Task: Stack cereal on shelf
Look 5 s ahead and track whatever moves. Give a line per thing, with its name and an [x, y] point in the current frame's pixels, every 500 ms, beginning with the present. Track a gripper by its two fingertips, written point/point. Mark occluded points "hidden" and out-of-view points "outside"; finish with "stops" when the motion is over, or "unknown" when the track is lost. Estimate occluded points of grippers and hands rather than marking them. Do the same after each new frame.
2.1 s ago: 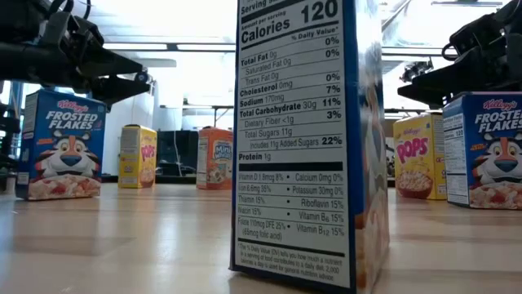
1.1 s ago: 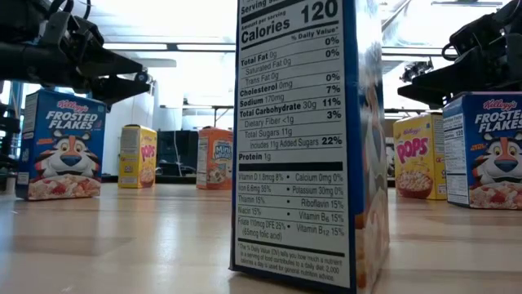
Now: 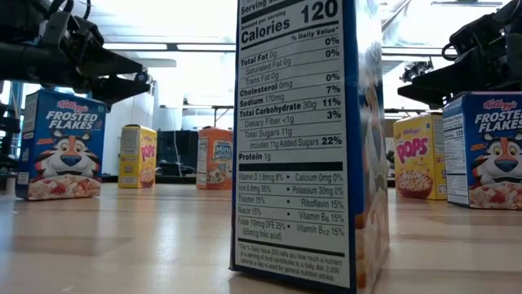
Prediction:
robot's left gripper: [150, 87]/[144, 70] [150, 87]/[144, 70] [150, 87]/[144, 70] [150, 87]/[144, 70] [150, 87]/[144, 70] [150, 87]/[144, 70] [150, 87]/[144, 70] [150, 88]/[145, 71] [152, 81]/[148, 62] [156, 49]/[159, 32] [175, 51]/[186, 39]

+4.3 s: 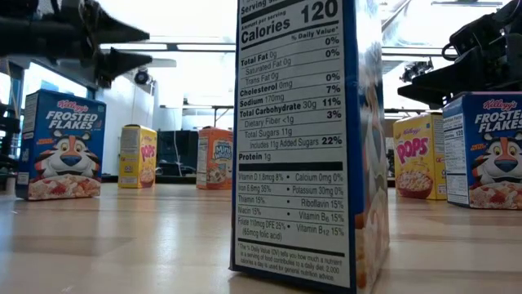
orange Mini-Wheats cereal box: [216, 158] [216, 158] [216, 158] [216, 158] [216, 158] [216, 158] [216, 158] [216, 158] [216, 158] [223, 143] [238, 102]
robot's left gripper: [153, 57]/[151, 37] [165, 50]/[175, 38] [190, 59]/[204, 49] [205, 87]/[219, 82] [210, 108]/[226, 104] [212, 127]/[231, 122] [212, 143]/[230, 142] [213, 146]/[226, 145] [216, 146]/[224, 145] [221, 137]/[228, 136] [230, 85]/[235, 84]

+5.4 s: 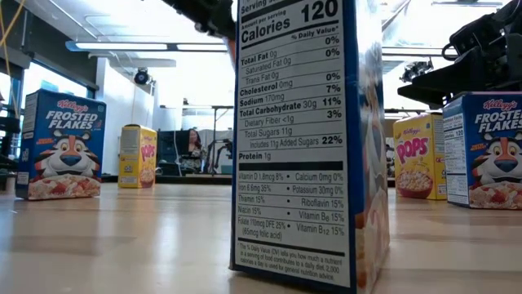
robot's left gripper: [242, 38]/[246, 38] [262, 21]/[266, 22] [283, 48]/[286, 49] [287, 68]/[290, 69] [287, 85]/[290, 86] [287, 88]/[290, 87] [287, 88]/[290, 88] [287, 88]/[290, 88] [287, 87]/[290, 87] [286, 85]/[290, 85] [284, 74]/[288, 74]

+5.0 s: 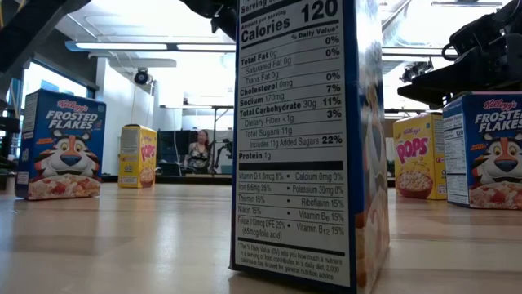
robot's left gripper: [284, 74]/[288, 74] [265, 56]/[269, 55] [243, 33]/[247, 27] [227, 16]/[229, 5] [225, 31]/[227, 18] [229, 26]/[231, 11] [232, 16]/outside stops
robot's right gripper: [409, 84]/[396, 93] [409, 84]/[396, 93] [409, 84]/[396, 93] [409, 84]/[396, 93] [409, 84]/[396, 93] [409, 84]/[396, 93] [408, 82]/[396, 92] [414, 26]/[398, 44] [401, 17]/[397, 40] [394, 23]/[400, 46] [411, 58]/[429, 71]

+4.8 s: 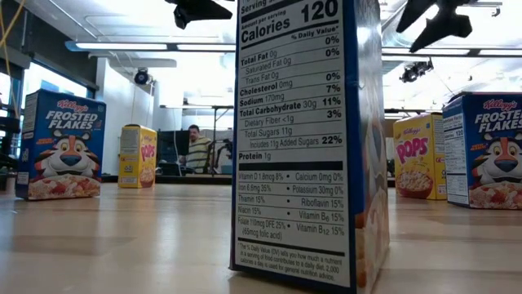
yellow Pops cereal box: [421, 156] [421, 156] [421, 156] [422, 156] [424, 156] [418, 147] [395, 119] hidden hidden hidden hidden
robot's left gripper: [232, 15]/outside [232, 15]/outside [232, 15]/[235, 0] [232, 15]/[235, 0] [232, 16]/[235, 1] [232, 16]/[235, 1] [231, 20]/[235, 5] [227, 34]/[234, 23] [226, 37]/[233, 27] stops
robot's right gripper: [398, 36]/[411, 54] [418, 86]/[439, 96] [413, 109]/[435, 114] [415, 130]/[436, 129] [421, 130]/[434, 130] [415, 123]/[425, 124] [384, 82]/[391, 88] [358, 38]/[360, 45] [355, 34]/[355, 37] [358, 49]/[356, 47] [364, 76]/[360, 74]

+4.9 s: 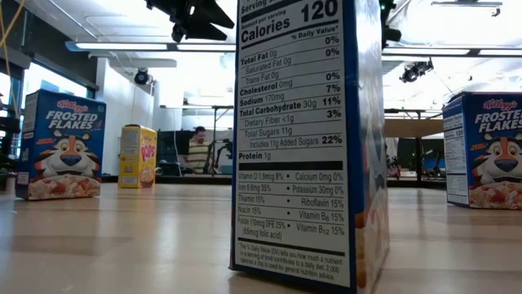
robot's right gripper: [362, 73]/[358, 71] [364, 80]/[359, 79] [364, 81]/[360, 80] [364, 85]/[359, 84] [365, 86]/[359, 84] [364, 86]/[356, 83] [362, 82]/[355, 79] [363, 75]/[356, 73] [376, 48]/[370, 51] [422, 46]/[412, 57] [465, 63]/[447, 76]

